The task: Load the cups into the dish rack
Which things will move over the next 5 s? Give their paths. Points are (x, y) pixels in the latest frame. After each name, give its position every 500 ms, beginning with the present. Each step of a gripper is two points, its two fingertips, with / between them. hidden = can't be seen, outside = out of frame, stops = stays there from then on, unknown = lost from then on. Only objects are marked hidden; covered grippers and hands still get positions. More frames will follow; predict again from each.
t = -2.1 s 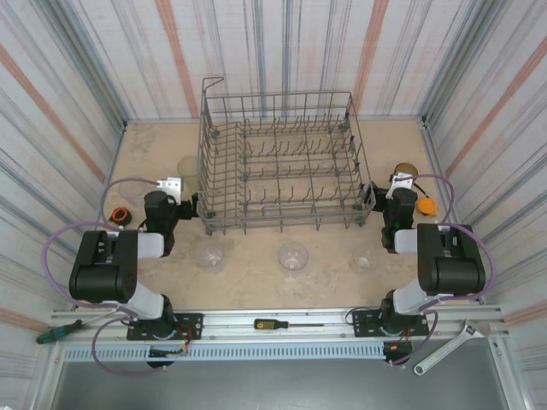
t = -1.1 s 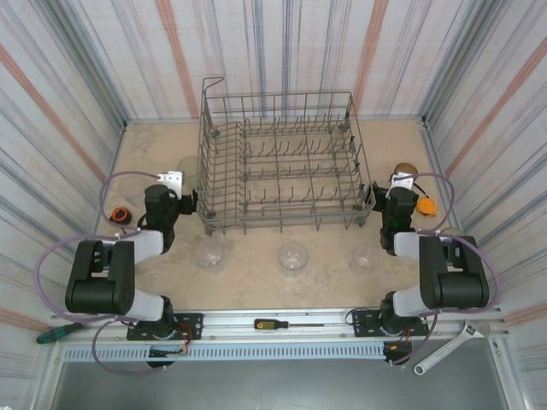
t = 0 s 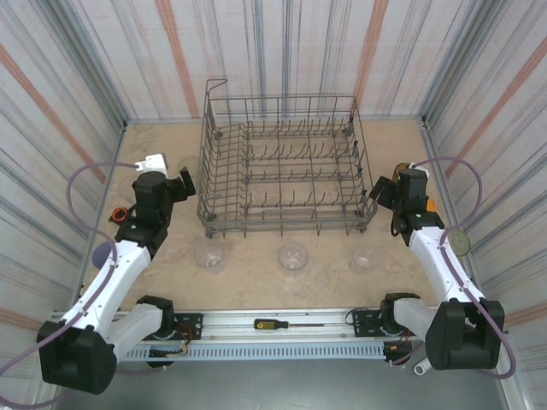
small amber cup: (404, 177) (404, 177) (404, 177) (404, 177) (404, 177) (404, 177) (404, 177) (404, 177) (403, 175) (401, 172) (399, 166)
robot's left gripper: (153, 177)/(186, 170) (149, 171)/(181, 161) (159, 161)/(191, 153) (179, 160)/(209, 156) (186, 159)/(215, 157) (189, 161)/(217, 159) (194, 167)/(222, 165) (197, 168)/(224, 167) (197, 170)/(224, 170) stops
robot's right gripper: (379, 183)/(407, 196) (373, 182)/(402, 194) (374, 177)/(403, 189) (391, 183)/(421, 199) (396, 164)/(424, 181) (393, 155)/(415, 166) (388, 163)/(401, 167) (389, 169)/(399, 172) (394, 171)/(395, 171) (392, 166)/(393, 166) (390, 159)/(391, 159)

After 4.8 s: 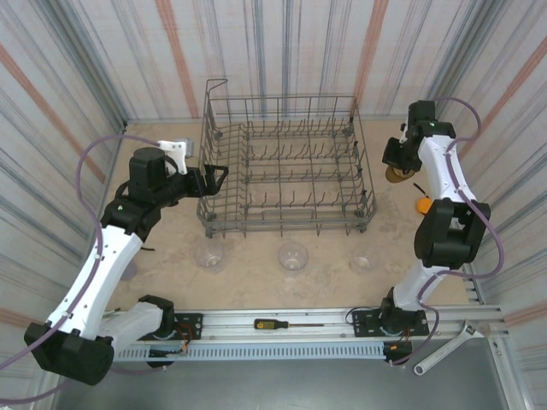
small amber cup: (400, 170) (393, 159) (368, 153) (334, 154) (317, 150) (300, 145) (284, 143) (271, 143) (266, 142) (262, 140) (261, 136)
robot's left gripper: (201, 171)/(227, 170) (202, 167)/(228, 164) (202, 165)/(228, 162) (205, 164)/(231, 160) (215, 156)/(239, 152) (230, 149)/(250, 139) (244, 144)/(257, 126) (253, 144)/(262, 123) (256, 146)/(262, 128) (258, 148)/(263, 132) (257, 144)/(260, 129)
robot's right gripper: (390, 163)/(391, 163) (391, 153)/(392, 153) (362, 143)/(363, 144) (330, 150)/(330, 150) (313, 151)/(314, 151) (302, 140)/(302, 141) (289, 138)/(289, 138) (278, 141)/(278, 141) (273, 140)/(273, 141) (269, 137)/(269, 137) (267, 133)/(267, 133)

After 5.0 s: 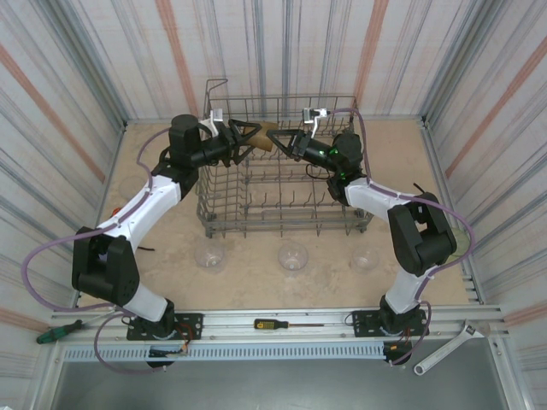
small amber cup: (261, 136) (263, 135) (265, 133) (264, 126) (269, 123) (271, 129) (268, 138) (271, 142) (270, 146) hidden hidden
robot's left gripper: (257, 144)/(261, 129) (259, 146)/(263, 132) (255, 139)/(262, 127) (252, 132)/(263, 123) (257, 123)/(271, 117) (256, 129)/(274, 128) (254, 135)/(272, 137) (259, 138)/(277, 142) (260, 141)/(277, 146) stops
robot's right gripper: (267, 133)/(267, 133) (263, 135)/(264, 140) (273, 141)/(283, 148) (298, 158)/(314, 162) (310, 165)/(331, 168) (313, 164)/(336, 167) (314, 162)/(339, 166) stops

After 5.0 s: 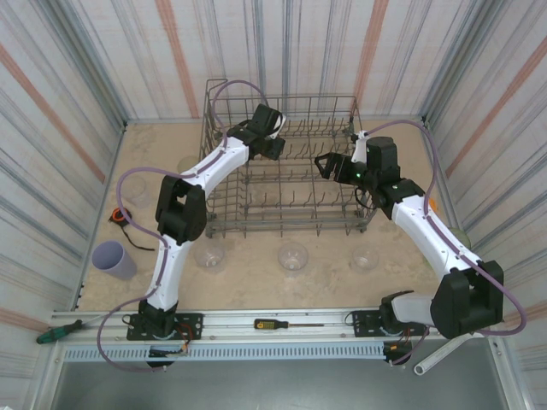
robot's left gripper: (261, 140)/(277, 148) (260, 145)/(276, 154) (255, 146)/(280, 158) (247, 129)/(275, 139) (240, 132)/(270, 140) (243, 146)/(273, 152) (248, 160)/(278, 162) (252, 165)/(282, 168) (256, 155)/(285, 164) (264, 153)/(293, 161) (272, 142)/(301, 150)
robot's right gripper: (316, 160)/(340, 165) (314, 158)/(338, 163) (314, 157)/(337, 161) (317, 158)/(341, 163) (332, 169)/(359, 180) (357, 171)/(388, 186) (389, 194)/(422, 210) (405, 202)/(438, 219) (414, 209)/(446, 227) (421, 211)/(448, 227) (428, 227)/(438, 233)

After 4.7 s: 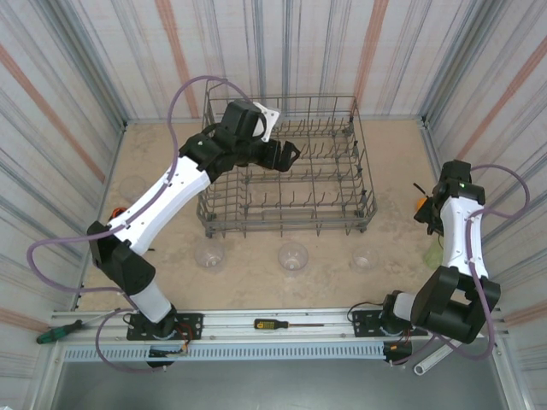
tall translucent green cup: (447, 249) (446, 246) (444, 235) hidden hidden hidden (366, 149) (344, 154) (330, 146) (315, 138) (304, 136)
robot's left gripper: (269, 146)/(297, 155) (273, 141)/(301, 149) (275, 143)/(303, 151) (259, 144)/(287, 149) (249, 143)/(277, 145) (249, 145)/(276, 146) (241, 146)/(268, 143) (245, 146)/(270, 140) (251, 139)/(270, 126) (259, 137)/(272, 119) (259, 134)/(267, 113)
robot's right gripper: (425, 221)/(446, 234) (431, 230)/(432, 230) (431, 220)/(432, 221) (434, 199)/(435, 200) (427, 172)/(428, 172) (400, 147)/(401, 148) (367, 140)/(368, 140) (348, 145)/(349, 146) (337, 141)/(337, 142) (325, 132)/(325, 133) (313, 132)/(313, 132)

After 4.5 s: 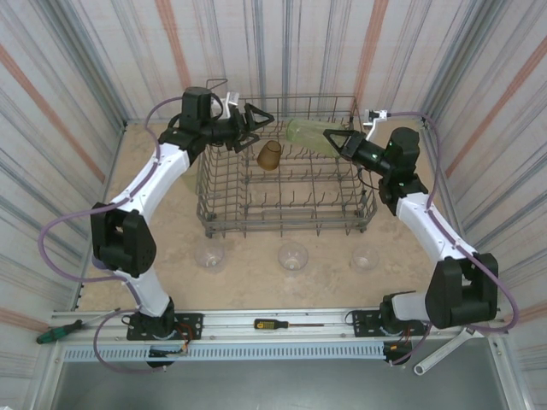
tall translucent green cup: (315, 138) (304, 136) (293, 134) (281, 132) (278, 133) (276, 135) (274, 137) (275, 129) (282, 123) (291, 124) (293, 131)
robot's left gripper: (259, 137)/(272, 119) (259, 134)/(267, 113) (259, 136)/(265, 114) (264, 140)/(270, 118) (266, 137)/(269, 121) (268, 136)/(271, 121) (268, 141)/(271, 125) (265, 134)/(270, 119) (263, 119)/(273, 106) (275, 118)/(291, 110) (277, 125)/(295, 120)
robot's right gripper: (325, 132)/(325, 133) (313, 132)/(313, 132) (305, 130)/(305, 130) (298, 127)/(298, 127) (296, 125)/(296, 125) (291, 128)/(291, 129) (291, 129)/(291, 131) (306, 128)/(310, 135) (329, 144)/(345, 153) (346, 155)/(364, 167) (355, 158)/(374, 171)

